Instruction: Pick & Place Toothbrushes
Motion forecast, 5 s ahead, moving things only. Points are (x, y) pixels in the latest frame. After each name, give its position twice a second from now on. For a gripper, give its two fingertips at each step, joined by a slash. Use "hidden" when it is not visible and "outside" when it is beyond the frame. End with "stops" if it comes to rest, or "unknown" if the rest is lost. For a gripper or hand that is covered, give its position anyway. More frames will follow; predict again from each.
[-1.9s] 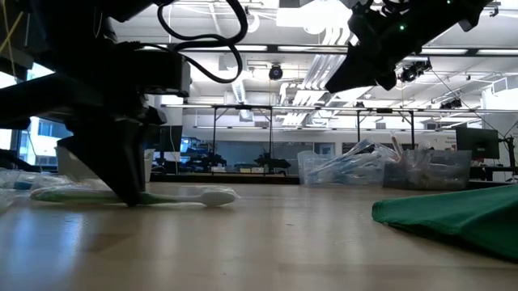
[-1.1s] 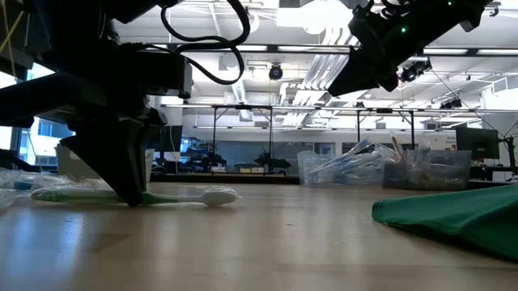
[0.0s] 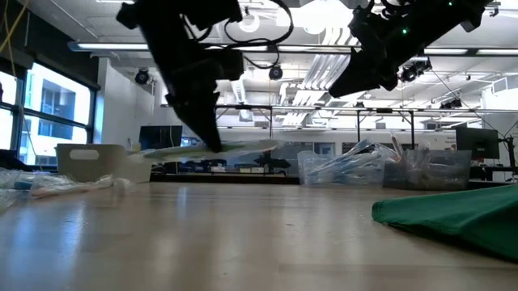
wrapped green and white toothbrush: (207, 150) (229, 131) (187, 125) (145, 119) (110, 135) (114, 144) (121, 155) stops
robot's left gripper: (217, 150)/(217, 150) (239, 130)/(240, 130) (197, 100)/(198, 100) (152, 113)/(152, 114) (117, 133)/(117, 134) (118, 140)/(119, 141) (117, 142)/(127, 149) (124, 143)/(131, 148) (141, 126)/(146, 129) (172, 109)/(175, 110) (190, 98)/(192, 98)

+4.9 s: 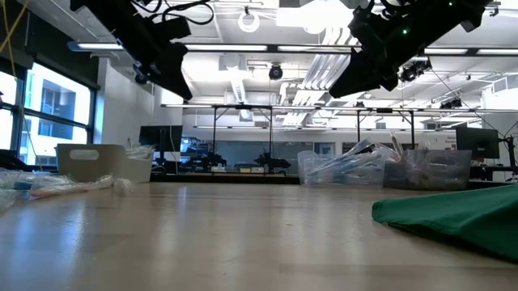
robot's left gripper: (188, 96)/(191, 97) (190, 98)/(192, 98) (194, 93)/(197, 92) (177, 91)/(180, 87) (76, 114)/(84, 108) outside/(2, 131) outside outside/(10, 143) outside/(19, 144) outside/(28, 142) outside/(29, 142)

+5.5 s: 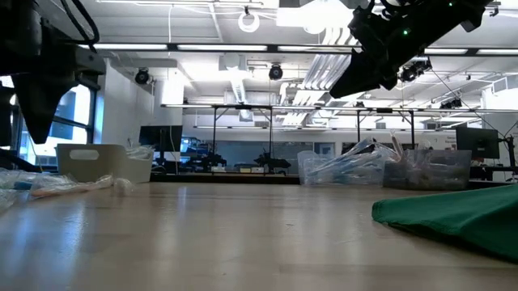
wrapped pale toothbrush: (20, 179) (20, 179) (20, 179) (20, 179) (22, 180) (26, 179) (72, 131) (118, 82) (146, 95) (169, 104) (151, 114)
robot's left gripper: (5, 144)/(39, 142) outside/(20, 156) outside/(6, 177) outside outside/(14, 193) (26, 190)/(27, 190) (76, 105)/(76, 105) (140, 64)/(140, 64) (164, 79)/(164, 79) (202, 91)/(202, 91) (166, 107)/(166, 107)

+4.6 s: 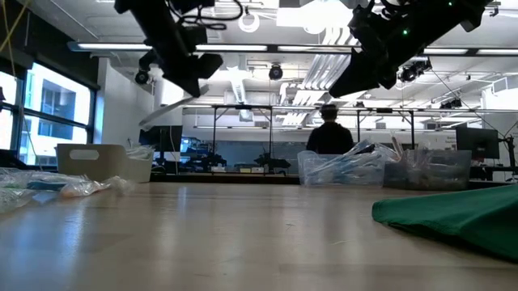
wrapped pale toothbrush: (174, 106) (146, 116) (129, 150) (129, 154) stops
robot's left gripper: (198, 95)/(198, 95) (158, 109)/(158, 109) (140, 143)/(140, 143) (136, 145)/(137, 145) (133, 143)/(144, 146) (149, 125)/(159, 129) (152, 107)/(162, 112) (165, 106)/(173, 111) (175, 103)/(179, 106) (113, 102)/(122, 93) (22, 88)/(34, 75)
robot's right gripper: (331, 94)/(333, 96) (330, 94)/(333, 96) (333, 98)/(335, 99) (338, 104)/(340, 105) (337, 103)/(339, 104) (338, 104)/(338, 104) (337, 103)/(337, 103) (328, 91)/(329, 92) (323, 83)/(324, 84) stops

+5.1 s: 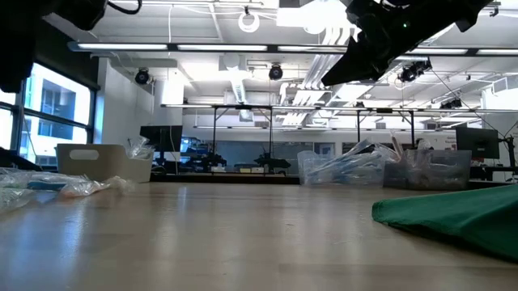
wrapped light green toothbrush: (4, 188) (4, 188) (4, 188) (4, 188) (4, 188) (4, 188) (4, 188) (4, 188) (4, 187) (6, 182) (22, 174)
robot's left gripper: (12, 91)/(23, 77) outside outside outside outside outside outside outside outside outside outside

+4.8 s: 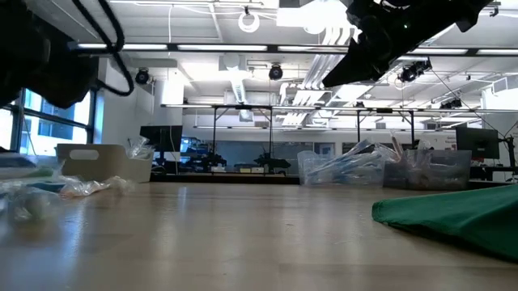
wrapped light green toothbrush: (8, 177) (44, 170) (90, 125) (127, 77) (125, 75) (119, 99) (122, 125) (125, 140) (127, 153) stops
robot's left gripper: outside (5, 184)/(6, 183) (120, 134)/(120, 133) (159, 59)/(161, 58) (135, 60)/(138, 62) (124, 93)/(127, 96) (124, 124)/(127, 127) (123, 138)/(126, 141) (121, 141)/(129, 147) (114, 129)/(123, 138) (139, 113)/(148, 118)
robot's right gripper: (323, 84)/(324, 85) (324, 85)/(325, 86) (325, 87)/(326, 88) (325, 87)/(326, 88) (325, 86)/(326, 88) (325, 87)/(326, 88) (325, 87)/(326, 88) (326, 95)/(327, 96) stops

